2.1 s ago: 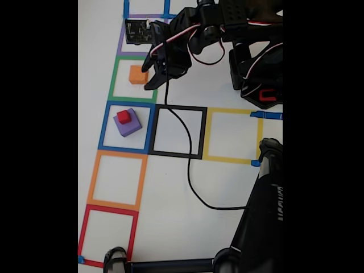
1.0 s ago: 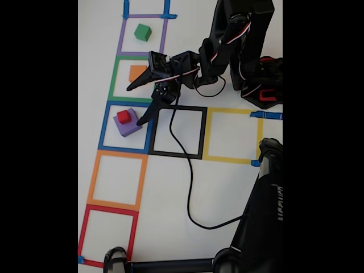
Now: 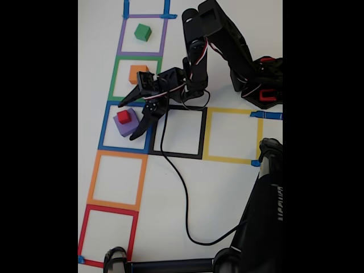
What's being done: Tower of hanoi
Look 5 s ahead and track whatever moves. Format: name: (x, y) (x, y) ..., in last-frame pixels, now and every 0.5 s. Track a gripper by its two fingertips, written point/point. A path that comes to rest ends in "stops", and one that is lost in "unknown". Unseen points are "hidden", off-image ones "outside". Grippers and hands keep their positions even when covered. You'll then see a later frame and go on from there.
small red cube: (124, 117) (124, 117) (124, 117) (124, 117) (124, 116) (124, 115) (120, 111) (117, 85) (128, 36) (131, 28) (134, 20)
black robot gripper: (119, 106)/(131, 139) (117, 109)/(126, 138) (116, 110)/(124, 136) (118, 110)/(123, 131) (119, 111)/(122, 126) (120, 110)/(123, 124) (116, 106)/(118, 119) (114, 80)/(115, 93) (127, 32)/(126, 46) (131, 24)/(128, 36) (135, 15)/(130, 27)

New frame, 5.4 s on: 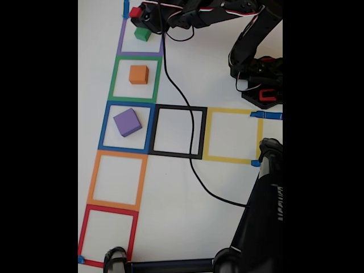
small red cube: (136, 13) (138, 16) (139, 20) (139, 23) (141, 25) stops
black robot gripper: (138, 9)/(131, 20) (141, 11)/(134, 22) (141, 14)/(134, 25) (141, 18)/(135, 29) (143, 20)/(136, 31) (143, 21)/(136, 32) (143, 22)/(135, 35) (142, 17)/(133, 32) (140, 10)/(133, 23) (136, 9)/(132, 19) (155, 3)/(151, 14)

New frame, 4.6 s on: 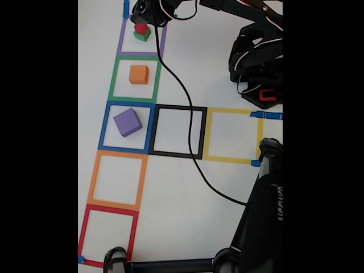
black robot gripper: (135, 9)/(131, 19) (160, 2)/(156, 13) (155, 31)/(151, 54) (144, 46)/(140, 80) (144, 46)/(139, 80) (144, 53)/(140, 85) (141, 58)/(138, 90) (139, 60)/(136, 92) (138, 63)/(136, 93) (139, 64)/(135, 89) (135, 61)/(132, 83)

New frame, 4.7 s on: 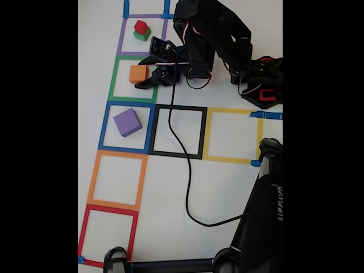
orange cube: (139, 75) (133, 69) (127, 64) (123, 60) (129, 65) (134, 70) (130, 86) (126, 101) (121, 117) stops
black robot gripper: (139, 64)/(135, 86) (132, 59)/(130, 80) (126, 53)/(124, 75) (122, 50)/(121, 72) (127, 53)/(129, 79) (132, 57)/(136, 85) (128, 73)/(132, 100) (123, 90)/(127, 114) (119, 106)/(123, 128) stops

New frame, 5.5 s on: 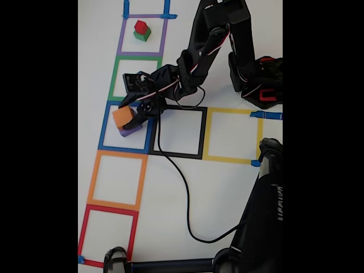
black robot gripper: (119, 107)/(124, 127) (117, 106)/(124, 133) (117, 90)/(122, 108) (135, 45)/(135, 56) (160, 3)/(158, 15) outside outside (143, 6)/(130, 29) (144, 9)/(131, 31) (145, 14)/(133, 35) (145, 18)/(134, 37)

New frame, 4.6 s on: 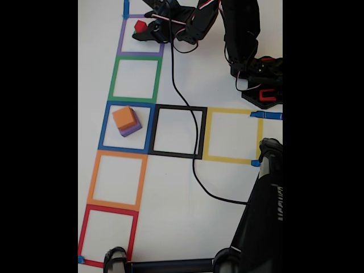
small red cube: (141, 27) (141, 27) (141, 27) (141, 27) (141, 26) (141, 25) (143, 27) (146, 33) (144, 53) (137, 68) (133, 71)
black robot gripper: (145, 15)/(133, 36) (145, 18)/(134, 37) (144, 21)/(135, 39) (144, 22)/(136, 36) (144, 21)/(138, 34) (145, 20)/(139, 32) (146, 22)/(142, 35) (148, 29)/(146, 42) (145, 48)/(143, 61) (138, 62)/(136, 75) (134, 65)/(132, 78)

